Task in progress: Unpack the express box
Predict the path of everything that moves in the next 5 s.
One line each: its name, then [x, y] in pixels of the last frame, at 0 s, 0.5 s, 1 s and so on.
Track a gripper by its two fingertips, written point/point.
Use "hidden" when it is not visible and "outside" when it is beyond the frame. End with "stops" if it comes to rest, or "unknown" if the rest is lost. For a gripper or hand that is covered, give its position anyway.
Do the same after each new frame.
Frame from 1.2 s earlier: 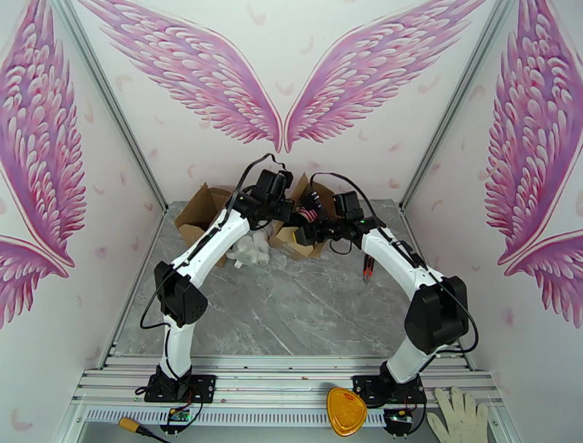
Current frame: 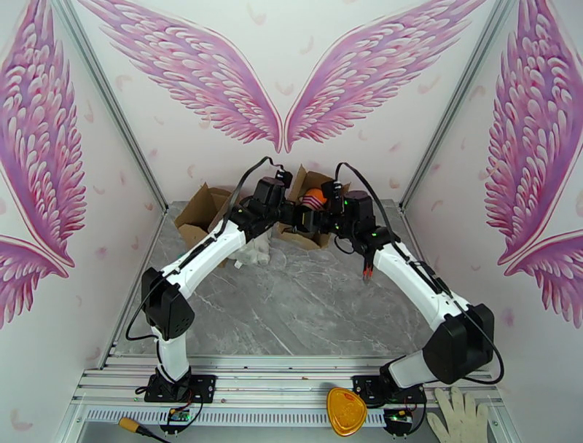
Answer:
narrow cardboard box with printed logo: [310, 209] [321, 210] [326, 211] [332, 213] [336, 214] [332, 214] [331, 214] [331, 215] [330, 213] [326, 208] [319, 212]
plush doll with striped shirt and orange shorts: [310, 207] [317, 205] [322, 206] [326, 207] [330, 208] [328, 211] [327, 211] [326, 211] [325, 212] [321, 211] [320, 206]
left gripper: [297, 219]/[299, 214] [303, 220]/[305, 215] [307, 222]/[309, 218] [310, 225]/[313, 220] [313, 227]/[316, 222] [314, 226]/[317, 221] [315, 225]/[318, 221] [315, 226]/[318, 221] [312, 225]/[315, 220] [306, 222]/[308, 217] [301, 218]/[303, 214]
right gripper: [303, 225]/[305, 214] [308, 222]/[311, 211] [311, 225]/[315, 213] [314, 227]/[318, 215] [317, 229]/[322, 216] [317, 232]/[324, 217] [318, 232]/[325, 216] [319, 232]/[326, 217] [317, 231]/[324, 219] [315, 230]/[321, 220] [315, 225]/[321, 215]

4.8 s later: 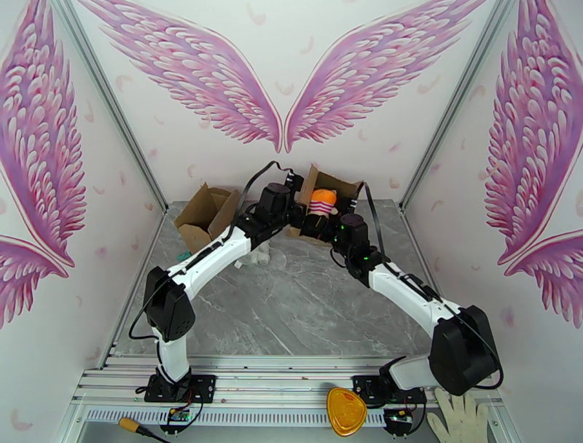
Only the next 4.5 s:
narrow cardboard box with printed logo: [323, 207] [315, 217] [310, 219] [308, 221] stops
plush doll with striped shirt and orange shorts: [319, 211] [321, 199] [353, 187] [355, 212] [348, 237] stops
left gripper: [303, 220]/[305, 215] [298, 217]/[300, 213] [291, 211]/[293, 206] [288, 211]/[289, 207] [288, 213]/[288, 208] [291, 213]/[291, 208] [290, 226]/[290, 212] [245, 264]/[251, 244] [212, 265]/[232, 252] [179, 267]/[213, 260]
right gripper: [314, 230]/[320, 221] [315, 219]/[321, 209] [345, 210]/[352, 198] [349, 230]/[354, 218] [342, 250]/[346, 237] [337, 245]/[340, 231] [341, 237]/[344, 223] [355, 267]/[358, 251] [351, 266]/[369, 257] [346, 265]/[379, 262]

